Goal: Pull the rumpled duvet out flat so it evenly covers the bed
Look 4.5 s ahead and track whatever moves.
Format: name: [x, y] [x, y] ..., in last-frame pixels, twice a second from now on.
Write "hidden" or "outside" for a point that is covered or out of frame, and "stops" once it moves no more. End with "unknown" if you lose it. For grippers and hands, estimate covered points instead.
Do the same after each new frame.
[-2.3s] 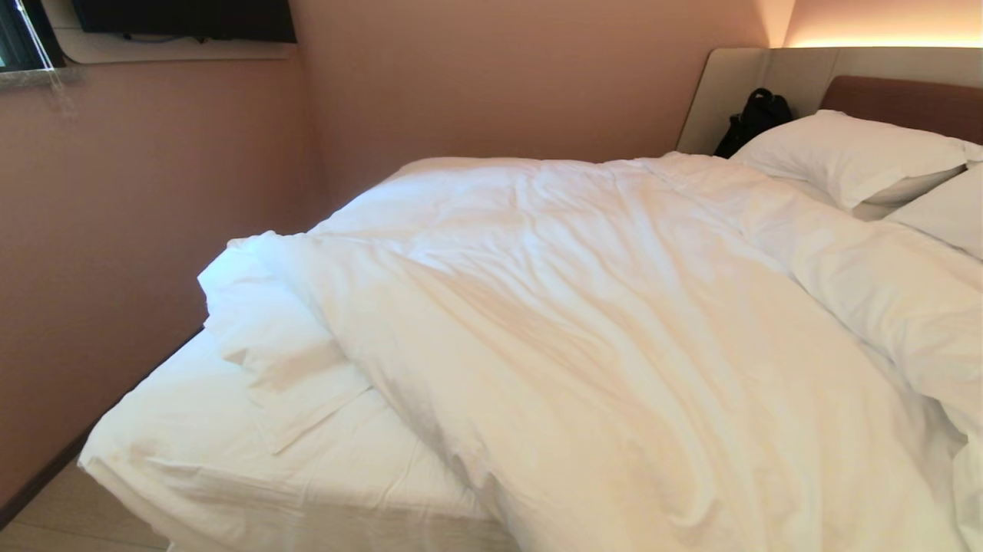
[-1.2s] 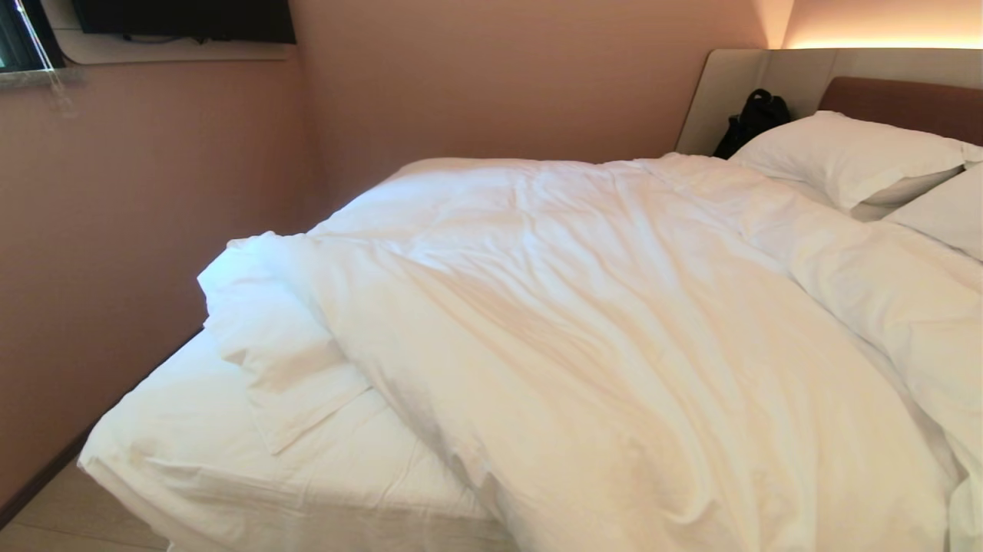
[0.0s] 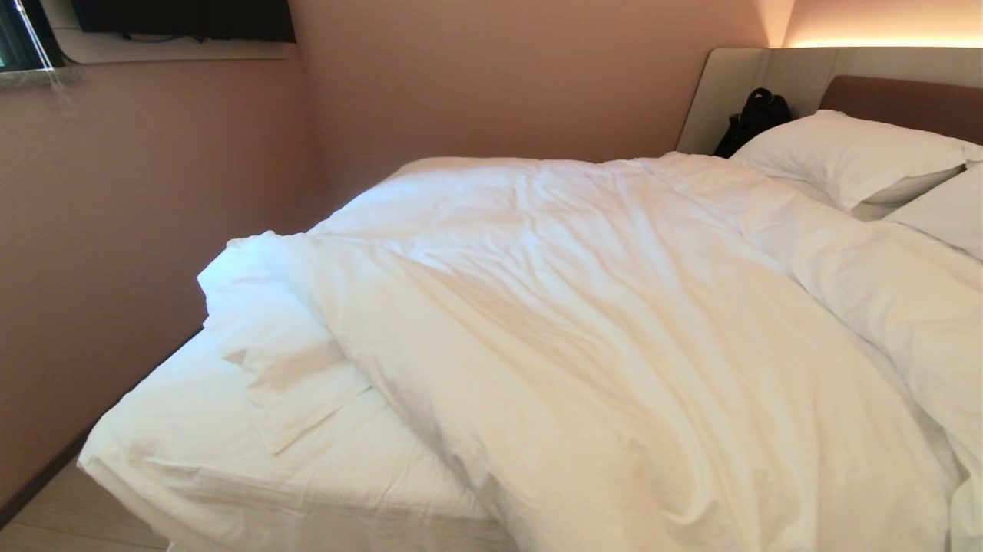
robot's right gripper: outside outside outside outside outside outside outside [951, 255] outside outside

